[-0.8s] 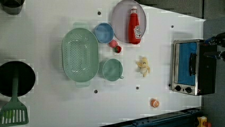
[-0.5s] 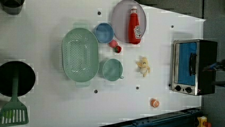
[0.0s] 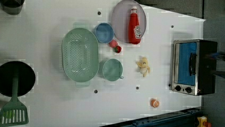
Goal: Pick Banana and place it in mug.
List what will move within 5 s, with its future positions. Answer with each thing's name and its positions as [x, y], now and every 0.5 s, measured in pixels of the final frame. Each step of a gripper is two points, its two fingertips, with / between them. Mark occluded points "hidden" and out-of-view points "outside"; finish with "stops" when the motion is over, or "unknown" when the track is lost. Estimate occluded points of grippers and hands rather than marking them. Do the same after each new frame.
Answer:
yellow plush peeled banana: [143, 67] [143, 67] [143, 67] [144, 68] [144, 69] [152, 64] [168, 66] [160, 74] [136, 79] [123, 76] [111, 71]
black two-finger gripper: [205, 56]/[211, 72] [150, 69]/[161, 77] [143, 67]/[151, 70] [139, 68]/[146, 69] [140, 70]/[144, 70] [148, 65]/[151, 65] [162, 67]/[166, 68] [153, 74]/[157, 75] [129, 79]/[134, 80] [121, 80]/[132, 84] [116, 76]/[130, 83]

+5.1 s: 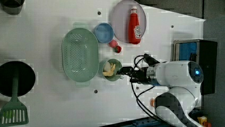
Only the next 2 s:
black two-finger gripper: [116, 73]/[130, 80] [152, 58]/[162, 70] [207, 48]/[213, 66] outside [218, 61]/[224, 77]

